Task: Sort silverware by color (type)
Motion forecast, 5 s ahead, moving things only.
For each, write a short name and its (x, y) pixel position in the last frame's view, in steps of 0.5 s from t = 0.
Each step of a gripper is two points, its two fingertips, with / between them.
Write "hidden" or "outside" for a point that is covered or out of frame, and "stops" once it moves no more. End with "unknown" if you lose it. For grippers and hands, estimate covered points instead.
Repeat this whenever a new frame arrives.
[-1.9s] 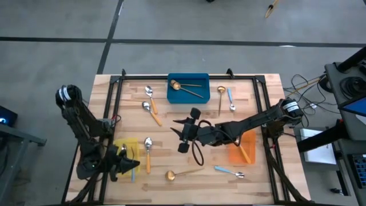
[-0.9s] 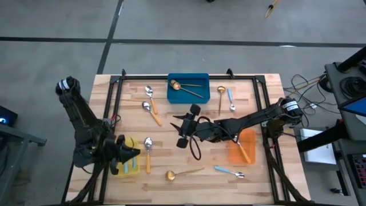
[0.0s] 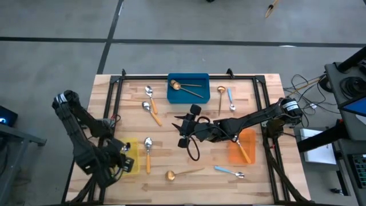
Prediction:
robot's left gripper: (127, 158)/(127, 158) (130, 154)/(130, 154) (131, 153)/(132, 154) (132, 154)/(132, 154) (132, 154)/(133, 155) (132, 154)/(133, 155) (133, 155)/(136, 157) (141, 152)/(143, 156) (151, 157)/(151, 160) (161, 158)/(160, 161) (156, 146)/(156, 149)

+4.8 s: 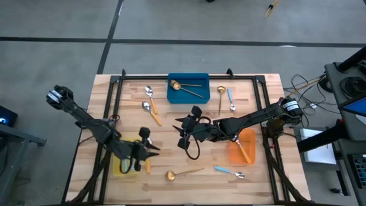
robot's left gripper: (160, 151)/(159, 154) (150, 133)/(150, 137) (136, 110)/(137, 113) (130, 101)/(131, 104) stops
robot's right gripper: (173, 125)/(176, 120) (171, 120)/(174, 115) (163, 118)/(165, 113) (153, 115)/(155, 110) (148, 115)/(150, 110) (152, 117)/(154, 112) (154, 117)/(156, 113) (158, 120)/(160, 116) (159, 121)/(161, 117) (159, 121)/(161, 117) (154, 119)/(156, 115)

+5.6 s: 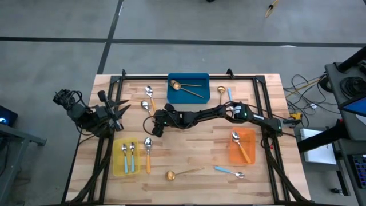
orange-handled silver spoon: (151, 113) (151, 114) (150, 114) (151, 116) (156, 121) (161, 126) (162, 129) stops
robot's left gripper: (129, 101)/(131, 104) (129, 101)/(131, 104) (129, 101)/(131, 104) (129, 101)/(131, 104) (129, 101)/(131, 104) (132, 105)/(134, 108) (138, 113)/(139, 116) (140, 115)/(141, 118) (140, 115)/(141, 118) (138, 111)/(139, 114) (137, 110)/(138, 114)
robot's right gripper: (153, 120)/(155, 115) (155, 122)/(159, 115) (157, 122)/(160, 116) (158, 120)/(159, 118) (163, 120)/(163, 120) (172, 127)/(172, 127) (177, 131)/(177, 131) (171, 134)/(171, 134) (167, 129)/(167, 126) (160, 131)/(160, 124) (162, 131)/(162, 128)

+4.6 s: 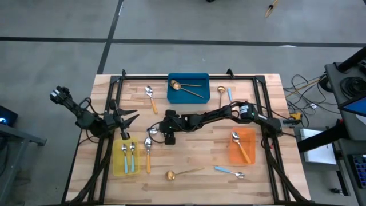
orange-handled silver spoon: (162, 129) (163, 129) (164, 128) (169, 125) (183, 120) (206, 124) (221, 133) (234, 137) (243, 144) (243, 146) (243, 147)
robot's right gripper: (161, 130)/(161, 125) (163, 131)/(163, 129) (162, 130)/(162, 129) (166, 124)/(166, 124) (179, 117)/(179, 117) (205, 123)/(205, 122) (219, 130)/(220, 129) (234, 134)/(235, 134) (244, 142)/(245, 142) stops

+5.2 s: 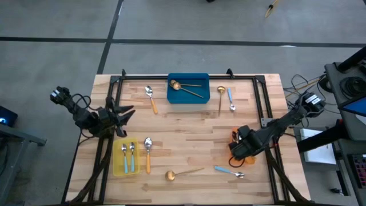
robot's left gripper: (134, 107)/(135, 110) (136, 109)/(137, 112) (137, 109)/(138, 112) (137, 110)/(138, 113) (140, 113)/(141, 116) (146, 119)/(147, 122) (149, 122)/(150, 125) (150, 124)/(151, 127) (153, 120)/(154, 123) (160, 129)/(160, 132) (154, 134)/(153, 137)
robot's right gripper: (245, 144)/(246, 144) (244, 145)/(245, 144) (241, 144)/(242, 144) (239, 146)/(243, 144) (220, 138)/(223, 136) (206, 120)/(207, 118) (192, 114)/(193, 113) (192, 109)/(193, 109) (205, 89)/(206, 88) (217, 80)/(218, 80) (215, 83)/(216, 82)

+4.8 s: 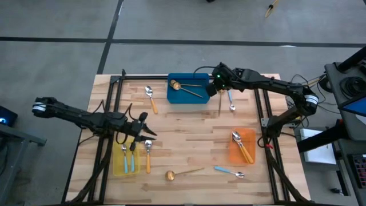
gold spoon: (221, 100) (221, 100) (221, 100) (221, 100) (221, 100) (221, 100) (221, 97) (220, 92) (213, 93) (194, 105) (175, 117)
robot's left gripper: (157, 136)/(156, 139) (151, 130)/(150, 133) (147, 114)/(147, 117) (142, 102)/(143, 105) (141, 101)/(142, 104) (141, 101)/(142, 104) (141, 101)/(142, 104) (141, 101)/(142, 104) (143, 102)/(144, 105) (146, 103)/(146, 107) (151, 102)/(152, 110)
robot's right gripper: (215, 83)/(216, 82) (213, 86)/(214, 86) (218, 93)/(219, 92) (223, 94)/(224, 94) (221, 93)/(227, 92) (219, 95)/(225, 94) (221, 95)/(222, 95) (222, 90)/(223, 90) (204, 87)/(204, 86) (182, 113)/(182, 113) (169, 116)/(169, 116)

